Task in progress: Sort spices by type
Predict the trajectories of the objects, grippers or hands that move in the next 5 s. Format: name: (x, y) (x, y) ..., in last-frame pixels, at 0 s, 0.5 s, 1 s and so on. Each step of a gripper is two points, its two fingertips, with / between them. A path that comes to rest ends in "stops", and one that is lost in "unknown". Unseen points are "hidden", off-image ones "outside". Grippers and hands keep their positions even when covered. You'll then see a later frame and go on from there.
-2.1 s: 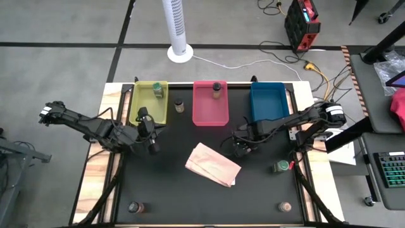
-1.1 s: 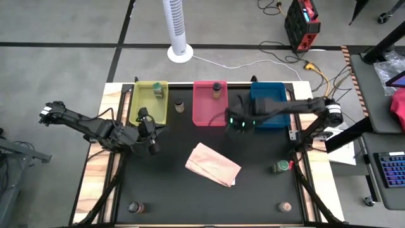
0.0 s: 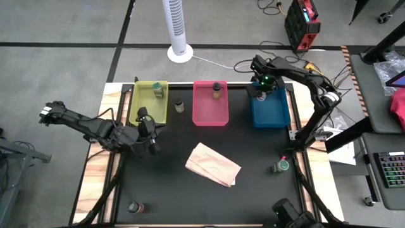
left gripper: (165, 127)/(165, 129) (165, 127)/(165, 129) (165, 127)/(165, 129) (165, 127)/(165, 129) (163, 134)/(162, 137) (160, 153)/(157, 157) (148, 178)/(140, 187) (143, 195)/(132, 213) (142, 197)/(132, 215) (142, 199)/(133, 216) (142, 201)/(134, 214)
right gripper: (258, 96)/(265, 99) (257, 97)/(265, 101) (256, 98)/(265, 102) (255, 94)/(267, 100) (248, 103)/(257, 104) (231, 135)/(233, 123) (225, 142)/(225, 130) (222, 143)/(222, 132) stops

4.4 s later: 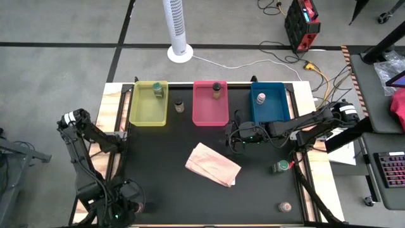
red spice jar with black lid: (136, 207) (136, 207) (136, 207) (136, 207) (138, 207) (145, 202) (159, 177) (168, 151) (171, 138) (172, 129) (176, 123)
left gripper: (142, 198)/(132, 216) (142, 201)/(134, 214) (141, 203)/(135, 213) (141, 203)/(135, 213) (143, 203)/(137, 212) (148, 197)/(144, 207) (160, 172)/(160, 182) (168, 146)/(170, 156) (171, 133)/(173, 143) (173, 124)/(174, 134) (177, 118)/(178, 128)

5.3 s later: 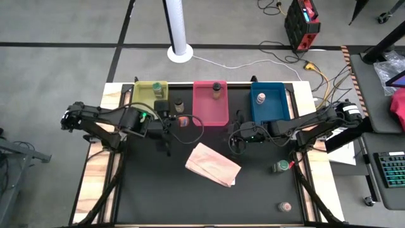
red spice jar with black lid: (180, 122) (193, 125) (202, 129) (206, 130) (209, 128) (211, 131) (209, 134) (207, 135) (204, 133) (201, 133) (199, 134)
left gripper: (180, 117)/(182, 127) (194, 120)/(193, 130) (203, 123)/(201, 134) (206, 125)/(204, 135) (202, 122)/(201, 136) (197, 124)/(197, 139) (201, 126)/(202, 143) (209, 128)/(208, 144) (209, 128)/(209, 139) (206, 128)/(206, 137) (204, 130)/(205, 138)
right gripper: (223, 142)/(223, 129) (221, 139)/(221, 124) (213, 138)/(215, 121) (210, 136)/(212, 124) (212, 133)/(214, 125) (213, 136)/(215, 127) (209, 139)/(211, 130) (206, 140)/(209, 130) (207, 139)/(211, 126) (209, 140)/(214, 124) (206, 141)/(209, 126)

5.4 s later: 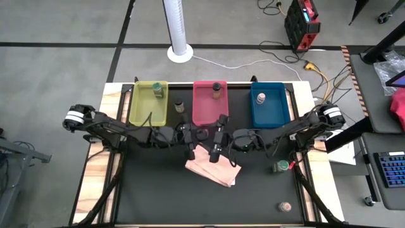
red spice jar with black lid: (201, 135) (202, 136) (205, 125) (211, 108) (215, 103) stops
left gripper: (206, 130)/(207, 139) (207, 130)/(208, 141) (202, 123)/(204, 138) (191, 120)/(196, 135) (184, 118)/(190, 133) stops
right gripper: (197, 142)/(200, 127) (197, 140)/(199, 130) (200, 129)/(204, 119) (207, 112)/(210, 102) (211, 106)/(214, 97) (211, 106)/(215, 98) (211, 107)/(215, 98) (211, 108)/(215, 99) (211, 108)/(216, 98) (210, 109)/(218, 94) (214, 108)/(223, 92)

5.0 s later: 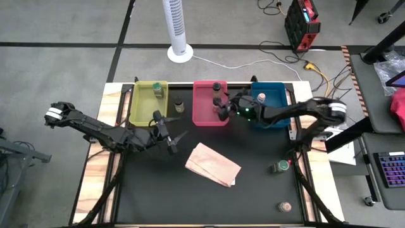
herb jar with green lid: (280, 167) (280, 167) (280, 167) (280, 167) hidden hidden hidden hidden (228, 153) (202, 151) (193, 149)
left gripper: (182, 117)/(188, 131) (182, 122)/(187, 137) (182, 125)/(187, 140) (178, 122)/(183, 137) (176, 120)/(181, 135) (176, 121)/(181, 136) (177, 124)/(180, 139) (177, 126)/(180, 142) (184, 138)/(184, 155) (191, 139)/(189, 157) (193, 141)/(191, 155)
right gripper: (214, 108)/(223, 92) (224, 129)/(227, 118) (232, 142)/(232, 130) (245, 154)/(243, 140) (262, 167)/(258, 152) (275, 175)/(269, 160) (277, 173)/(272, 161) (278, 172)/(274, 162) (239, 161)/(237, 151) (201, 156)/(201, 146) (192, 154)/(193, 144)

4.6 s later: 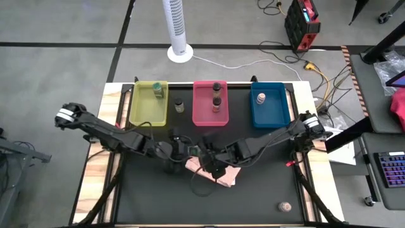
herb jar with green lid: (196, 151) (192, 148) (197, 145) (192, 150) (190, 152) (191, 153) (192, 152) (196, 146) (196, 145) (196, 144) (181, 120)
left gripper: (192, 139)/(190, 157) (193, 141)/(191, 154) (198, 140)/(197, 150) (195, 145)/(196, 155) (194, 147)/(194, 157) (194, 148)/(195, 158) (193, 144)/(194, 160) (191, 140)/(193, 156) (196, 136)/(199, 151) (199, 138)/(201, 148) (181, 114)/(187, 121)
right gripper: (194, 156)/(194, 146) (191, 153)/(192, 143) (195, 154)/(193, 137) (203, 154)/(203, 137) (195, 158)/(194, 141) (189, 160)/(189, 145) (188, 158)/(187, 147) (192, 152)/(191, 142) (193, 150)/(192, 140) (192, 151)/(192, 137) (198, 145)/(201, 130)

